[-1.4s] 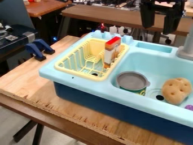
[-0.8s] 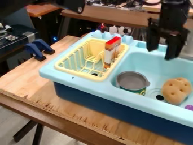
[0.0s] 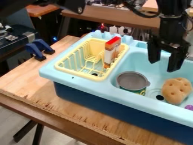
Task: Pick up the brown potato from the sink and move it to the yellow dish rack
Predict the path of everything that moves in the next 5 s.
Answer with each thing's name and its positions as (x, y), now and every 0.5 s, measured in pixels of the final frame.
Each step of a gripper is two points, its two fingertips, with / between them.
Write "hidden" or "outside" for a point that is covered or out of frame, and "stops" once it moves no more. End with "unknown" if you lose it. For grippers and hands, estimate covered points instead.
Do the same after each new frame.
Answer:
brown potato: (177, 91) (177, 91) (177, 91) (179, 92) (180, 92) (180, 91) (182, 67) (167, 46) (135, 34) (109, 30) (89, 30)
black robot gripper: (155, 62)/(173, 71) (157, 71)/(176, 80) (161, 80)/(180, 90) (166, 87)/(186, 95) (170, 90)/(189, 98) (171, 90)/(188, 98) (173, 63)/(191, 74) (157, 42)/(179, 54) (124, 30)/(146, 41) (98, 27)/(119, 36) (77, 28)/(97, 35)

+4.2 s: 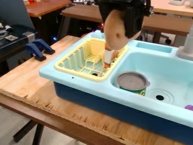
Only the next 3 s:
brown potato: (122, 30) (101, 30) (87, 33) (82, 41) (77, 48) (80, 47) (82, 47)
black robot gripper: (110, 26)/(133, 37) (90, 27)/(110, 36) (76, 31)/(95, 38) (73, 39)/(90, 45) (70, 47)/(85, 53) (73, 46)/(88, 52) (75, 46)/(89, 51)

